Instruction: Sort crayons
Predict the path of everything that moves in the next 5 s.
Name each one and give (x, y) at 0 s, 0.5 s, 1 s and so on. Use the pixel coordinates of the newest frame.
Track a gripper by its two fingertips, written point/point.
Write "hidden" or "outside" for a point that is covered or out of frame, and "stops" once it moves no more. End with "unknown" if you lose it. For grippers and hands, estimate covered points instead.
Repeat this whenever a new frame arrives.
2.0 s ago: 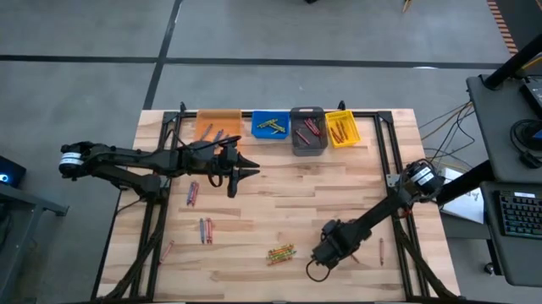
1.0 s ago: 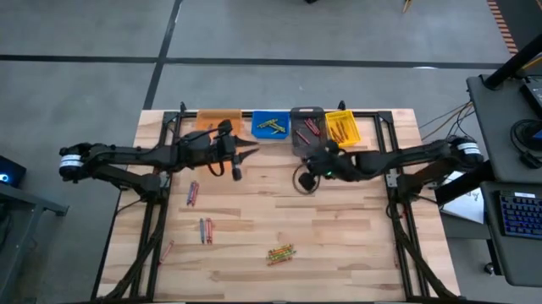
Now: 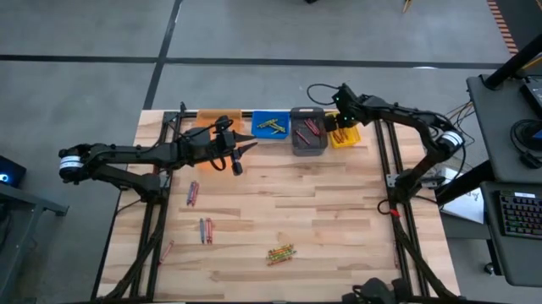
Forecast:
robot's right gripper: (340, 122)/(340, 122) (339, 124)/(342, 123) (325, 115)/(328, 114) (316, 181)/(318, 180) (362, 236)/(365, 234) (393, 253)/(396, 251) (399, 248)/(400, 247) (393, 250)/(394, 249) (390, 249)/(390, 248) (395, 252)/(396, 251) (397, 258)/(400, 256)

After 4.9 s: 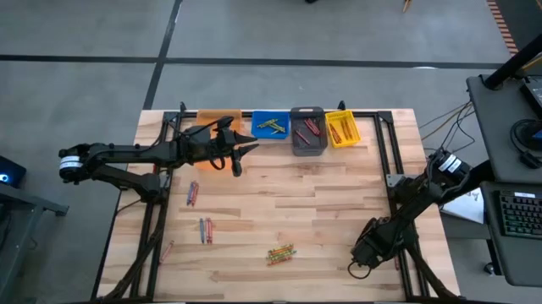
robot's left gripper: (257, 140)/(259, 144) (257, 140)/(259, 144) (258, 137)/(259, 141) (258, 137)/(259, 141) (258, 135)/(259, 139) (258, 135)/(259, 139) (258, 145)/(259, 148) (253, 148)/(254, 151) (246, 148)/(247, 152) (244, 148)/(244, 152) (240, 137)/(242, 140)
robot's right gripper: (397, 257)/(400, 255) (393, 258)/(395, 257) (382, 255)/(384, 255) (395, 249)/(396, 248) (382, 241)/(383, 241) (369, 245)/(371, 245) (344, 237)/(349, 235) (319, 229)/(327, 228) (307, 231)/(314, 228) (311, 224)/(311, 224) (308, 187)/(308, 187)

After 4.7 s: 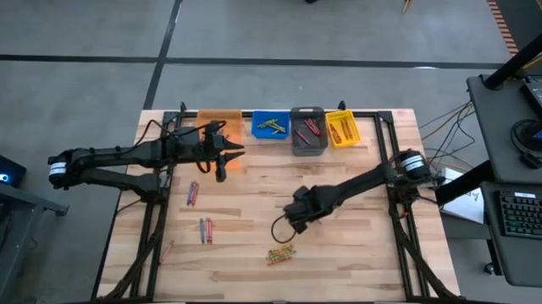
robot's left gripper: (244, 148)/(244, 151) (239, 132)/(241, 136) (236, 109)/(238, 113) (236, 98)/(238, 101) (235, 98)/(238, 101) (243, 113)/(245, 116) (221, 141)/(224, 144) (207, 161)/(209, 164) (198, 182)/(204, 187) (198, 188)/(204, 192) (196, 188)/(202, 192)
robot's right gripper: (311, 213)/(311, 213) (306, 160)/(306, 160) (302, 114)/(302, 114) (307, 125)/(307, 125) (306, 124)/(309, 122) (301, 127)/(304, 123) (299, 100)/(303, 96) (298, 136)/(300, 134) (296, 154)/(298, 152) stops

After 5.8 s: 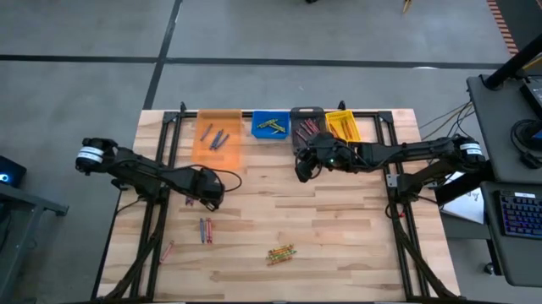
robot's left gripper: (202, 191)/(207, 195) (202, 192)/(206, 195) (192, 189)/(198, 194) (205, 192)/(209, 195) (229, 201)/(229, 201) (248, 199)/(248, 199) (273, 152)/(273, 152) (290, 133)/(290, 133) (290, 130)/(290, 130) stops
robot's right gripper: (295, 153)/(296, 151) (295, 153)/(296, 151) (295, 153)/(296, 151) (295, 153)/(297, 151) (296, 154)/(297, 152) (296, 155)/(298, 153) (297, 154)/(299, 152) (293, 148)/(294, 145) (288, 148)/(290, 140) (283, 143)/(285, 134) (284, 135)/(284, 134)

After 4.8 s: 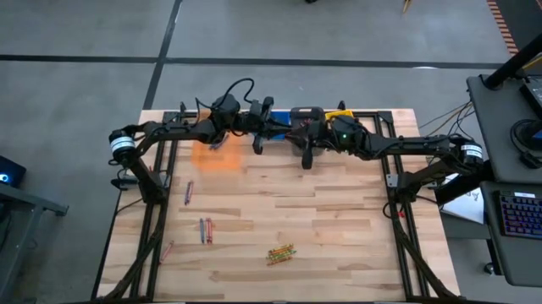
robot's left gripper: (291, 127)/(291, 127) (291, 124)/(290, 129) (277, 107)/(276, 114) (272, 103)/(272, 110) (271, 103)/(270, 109) (271, 114)/(270, 120) (248, 134)/(251, 141) (203, 170)/(208, 175) (178, 216)/(185, 222) (169, 239)/(178, 246) (165, 241)/(174, 249)
robot's right gripper: (283, 137)/(284, 134) (287, 130)/(287, 130) (306, 116)/(306, 116) (309, 122)/(309, 122) (309, 124)/(310, 123) (306, 119)/(309, 116) (299, 113)/(302, 109) (293, 125)/(295, 121) (291, 127)/(293, 123) (286, 137)/(288, 133) (282, 151)/(283, 147)

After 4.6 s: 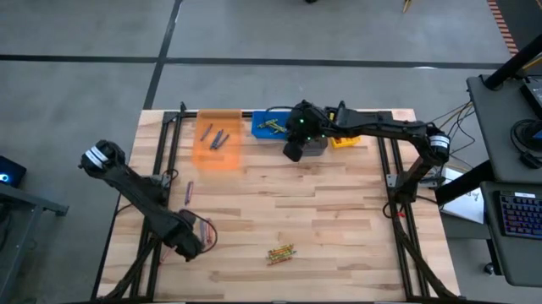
pink crayon: (167, 252) (167, 252) (167, 252) hidden hidden hidden (246, 203) (259, 190) (251, 167) (254, 159) (255, 157)
robot's left gripper: (168, 240)/(177, 247) (165, 242)/(174, 250) (168, 245)/(173, 249) (175, 248)/(175, 248) (191, 239)/(191, 239) (226, 222)/(226, 222) (253, 195)/(253, 195) (267, 187)/(267, 187) (259, 167)/(259, 167) (262, 156)/(262, 156) (264, 153)/(264, 155)
robot's right gripper: (285, 139)/(287, 136) (281, 154)/(283, 150) (280, 169)/(281, 165) (282, 183)/(282, 179) (286, 198)/(286, 194) (278, 212)/(278, 208) (269, 210)/(268, 201) (262, 192)/(262, 182) (259, 175)/(261, 165) (255, 161)/(257, 151) (256, 156)/(256, 155)

